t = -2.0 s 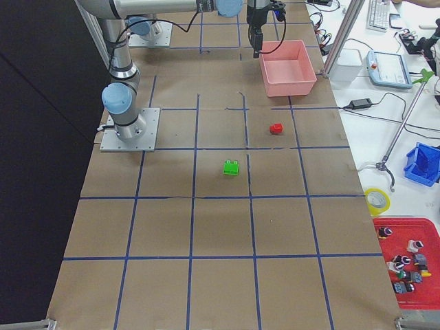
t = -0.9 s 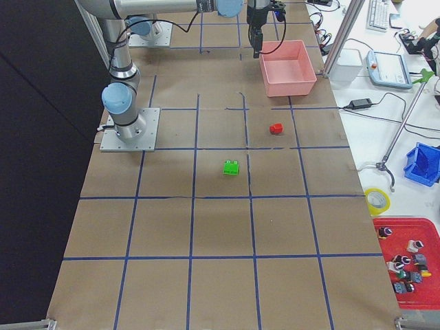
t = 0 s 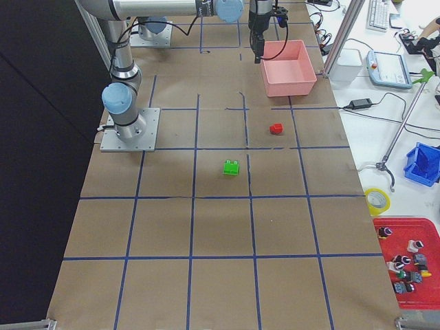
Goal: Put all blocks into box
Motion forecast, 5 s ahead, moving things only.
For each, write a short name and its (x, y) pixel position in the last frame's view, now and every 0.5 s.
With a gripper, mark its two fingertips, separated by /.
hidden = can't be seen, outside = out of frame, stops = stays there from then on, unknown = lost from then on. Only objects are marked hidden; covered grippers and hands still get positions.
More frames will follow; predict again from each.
robot's left gripper: outside outside outside outside (233, 3)/(230, 9) (230, 11)/(227, 17) (230, 12)/(226, 18) (230, 13)/(227, 17) (234, 4)/(231, 8) outside outside
robot's right gripper: (255, 51)/(257, 64) (255, 71)/(259, 85) (242, 103)/(245, 120) (236, 134)/(238, 152) (232, 143)/(234, 160) (231, 152)/(232, 169) (228, 158)/(228, 175) (228, 160)/(228, 177) stops

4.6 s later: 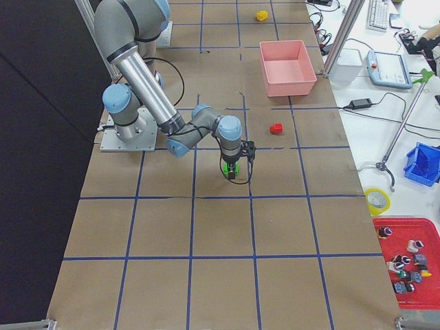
green block: (231, 168) (234, 167) (236, 167) (255, 150) (271, 129) (278, 98) (284, 74) (283, 76) (281, 77) hidden hidden
blue block: hidden hidden hidden hidden (287, 43) (285, 54) (283, 63) stops
robot's left gripper: outside outside outside (292, 16)/(295, 22) (289, 43)/(292, 49) (288, 44)/(292, 53) (291, 5)/(296, 14) outside outside outside outside
robot's right gripper: (231, 161)/(231, 178) (230, 164)/(231, 176) (234, 163)/(236, 175) (249, 153)/(253, 165) (272, 123)/(281, 132) (282, 92)/(292, 99) (281, 52)/(291, 59) (285, 35)/(294, 41) (283, 39)/(294, 46) (284, 45)/(297, 55) (284, 74)/(295, 86)

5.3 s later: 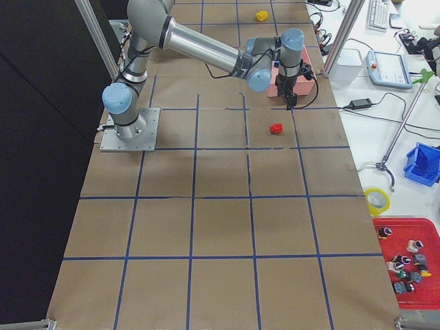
red block: (276, 129) (276, 129) (276, 129) (276, 128) (276, 128) (276, 125) (278, 117) (281, 108) (283, 95) (287, 78) (287, 64)
yellow block: (262, 16) (262, 16) (262, 16) hidden hidden hidden hidden hidden (298, 53) (298, 60) (298, 62)
robot's left gripper: outside/(274, 1) (260, 11)/(269, 16) (256, 15)/(266, 20) (258, 16)/(264, 19) (263, 4)/(269, 8) outside (283, 4)/(286, 9) (294, 36)/(295, 42) (296, 47)/(297, 54) (295, 26)/(297, 36) outside/(280, 7)
robot's right gripper: (280, 95)/(289, 108) (275, 113)/(280, 126) (275, 120)/(279, 133) (277, 122)/(281, 135) (277, 126)/(279, 135) (277, 126)/(278, 131) (276, 118)/(279, 123) (280, 110)/(285, 114) (284, 98)/(289, 102) (288, 80)/(293, 84) (285, 52)/(290, 56)

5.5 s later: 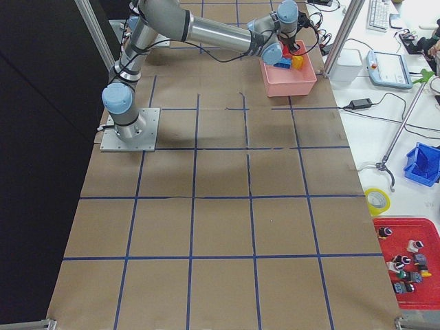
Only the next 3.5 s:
red block: (287, 51) (279, 60) (270, 69) stops
robot's right gripper: (285, 48)/(290, 53) (280, 47)/(292, 58) (277, 47)/(288, 58) (262, 43)/(272, 57) (235, 30)/(238, 45) (218, 41)/(218, 55) stops

